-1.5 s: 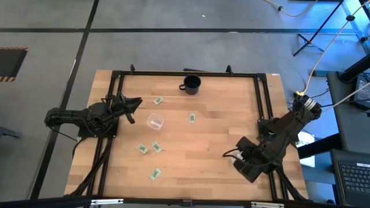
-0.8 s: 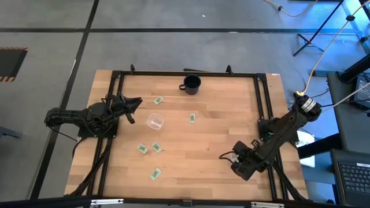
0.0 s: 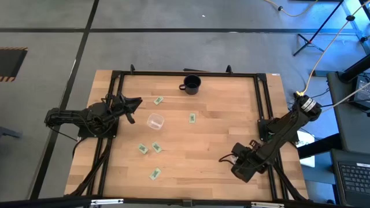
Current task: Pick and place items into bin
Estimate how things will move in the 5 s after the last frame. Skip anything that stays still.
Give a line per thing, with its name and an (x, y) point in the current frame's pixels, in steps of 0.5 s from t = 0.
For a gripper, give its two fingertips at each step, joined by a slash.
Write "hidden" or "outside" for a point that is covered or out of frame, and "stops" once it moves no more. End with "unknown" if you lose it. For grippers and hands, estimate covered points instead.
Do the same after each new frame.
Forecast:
robot's left gripper: (141, 98)/(142, 100) (141, 98)/(142, 100) (141, 98)/(142, 100) (143, 101)/(144, 104) (146, 111)/(146, 117) (144, 116)/(142, 123) (152, 132)/(150, 139) (150, 144)/(152, 148) (150, 144)/(155, 146) (151, 144)/(156, 146) (153, 146)/(157, 147)
robot's right gripper: (239, 161)/(242, 157) (232, 148)/(235, 144) (222, 127)/(224, 122) (223, 121)/(223, 116) (222, 125)/(222, 120) (222, 120)/(221, 115) (221, 115)/(222, 111) (222, 117)/(222, 112) stops

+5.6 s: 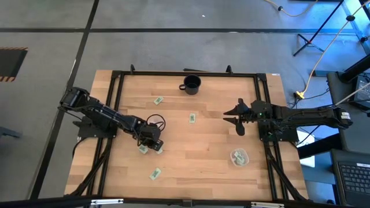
green and white packet: (158, 148) (157, 151) (159, 132) (156, 120) (157, 121) hidden hidden (156, 122) stops
robot's left gripper: (154, 147)/(155, 147) (155, 147)/(155, 148) (155, 125)/(155, 125) (153, 117)/(153, 117) (153, 120)/(154, 120) (153, 122)/(154, 122) (157, 119)/(159, 121) (155, 124)/(155, 128) (151, 139)/(150, 143) (145, 144)/(144, 148) (142, 141)/(141, 145)

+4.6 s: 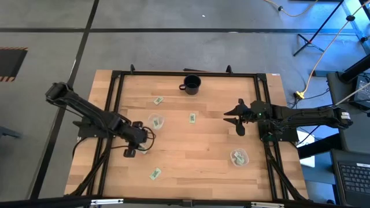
green and white packet: (143, 148) (143, 149) (144, 149) (144, 149) (144, 149) (145, 149) (147, 143) (150, 137) (153, 128) (156, 122) (154, 123)
robot's left gripper: (142, 143)/(142, 147) (141, 141)/(141, 146) (141, 140)/(140, 146) (140, 141)/(139, 146) (140, 142)/(140, 145) (141, 143)/(141, 144) (141, 144)/(141, 144) (144, 141)/(144, 141) (149, 125)/(149, 125) (150, 122)/(150, 122) (150, 121)/(150, 122)

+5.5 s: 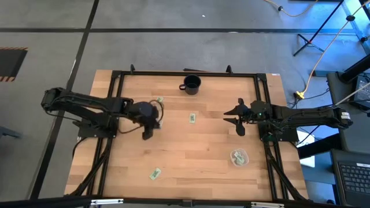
robot's left gripper: (160, 126)/(160, 128) (165, 151)/(164, 155) (164, 162)/(161, 168) (160, 166)/(157, 172) (155, 178)/(152, 183) (153, 173)/(150, 178) (154, 174)/(151, 179) (155, 174)/(152, 178) (155, 175)/(153, 178) (155, 175)/(154, 177) (155, 176)/(155, 176)

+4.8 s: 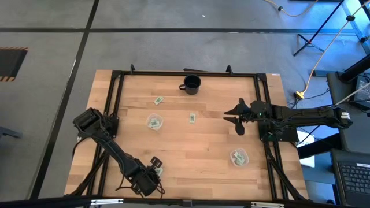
green and white packet: (158, 172) (159, 171) (159, 171) (156, 169) hidden hidden hidden hidden hidden hidden (153, 123)
robot's left gripper: (155, 176)/(155, 177) (155, 176)/(155, 176) (156, 176)/(156, 176) (156, 156)/(156, 156) (151, 123)/(151, 123) (155, 117)/(155, 117) (156, 121)/(156, 121) (157, 123)/(157, 123) (155, 121)/(155, 123) (154, 114)/(155, 116) (152, 95)/(154, 98)

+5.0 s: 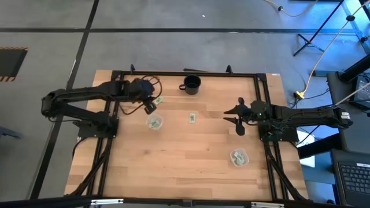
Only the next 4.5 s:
robot's left gripper: (152, 95)/(154, 98) (158, 96)/(162, 101) (158, 96)/(162, 101) (156, 97)/(160, 102) (155, 99)/(159, 104) (155, 99)/(158, 103) (155, 100)/(157, 102) (154, 101)/(155, 102) (157, 96)/(158, 96) (157, 111)/(157, 112)

